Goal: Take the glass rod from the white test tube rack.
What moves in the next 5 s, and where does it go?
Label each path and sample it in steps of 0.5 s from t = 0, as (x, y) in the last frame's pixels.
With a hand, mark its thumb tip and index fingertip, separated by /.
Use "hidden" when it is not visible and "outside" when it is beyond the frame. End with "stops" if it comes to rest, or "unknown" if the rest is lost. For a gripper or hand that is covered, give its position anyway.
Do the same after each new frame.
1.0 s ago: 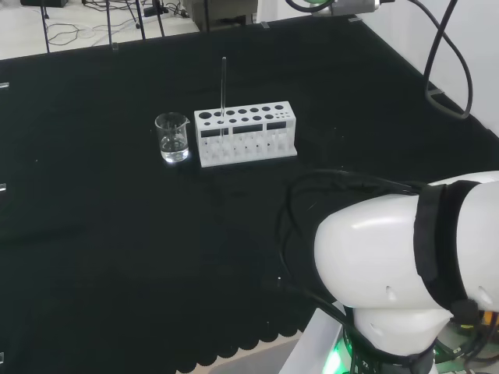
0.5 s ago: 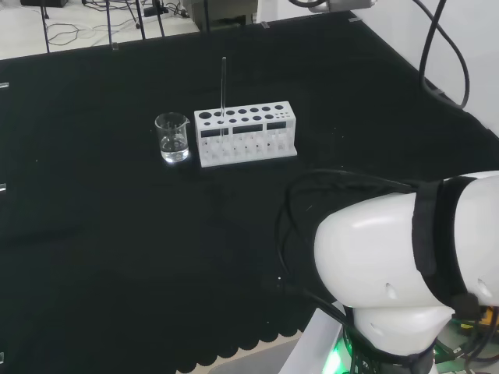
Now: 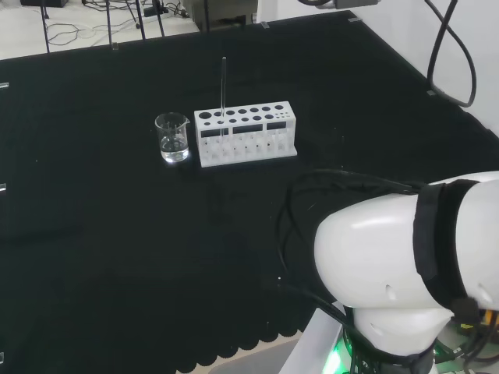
white robot hand: outside outside (236, 9)/(241, 0) (227, 13)/(230, 0) (218, 27)/(221, 2) (215, 42)/(215, 7) (214, 58)/(212, 22) (213, 77)/(211, 43) (215, 77)/(213, 49) (217, 77)/(216, 55) (218, 77)/(218, 61)

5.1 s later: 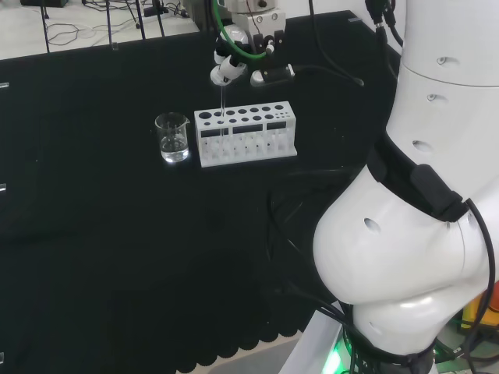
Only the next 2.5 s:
clear glass rod: (223, 105) (223, 105) (222, 105) (221, 102) (219, 91) (217, 79)
white robot hand: (218, 77)/(218, 62) (221, 77)/(219, 68) (220, 76)/(218, 68) (218, 73)/(216, 66) (214, 62)/(210, 55) (211, 52)/(207, 45)

